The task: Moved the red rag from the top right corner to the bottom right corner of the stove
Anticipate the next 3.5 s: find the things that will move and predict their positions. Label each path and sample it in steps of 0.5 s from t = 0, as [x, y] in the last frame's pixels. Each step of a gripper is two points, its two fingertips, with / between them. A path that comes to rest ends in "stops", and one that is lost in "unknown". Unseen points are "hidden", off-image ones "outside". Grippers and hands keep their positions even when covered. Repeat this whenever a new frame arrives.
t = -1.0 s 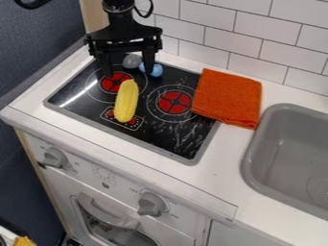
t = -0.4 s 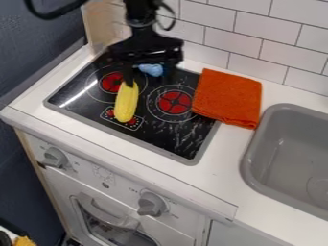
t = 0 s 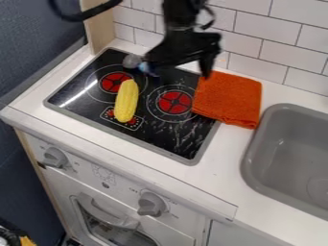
red rag: [228, 98] [228, 98] [228, 98] [222, 98] [217, 97] [211, 98] [199, 104] [190, 126]
black robot gripper: [166, 85]/[207, 79] [196, 90]/[227, 76] [210, 93]/[234, 77] [203, 96]/[225, 80] [196, 99]/[217, 83] [188, 104]/[208, 88] [176, 113]/[197, 96] [165, 133]/[190, 117]

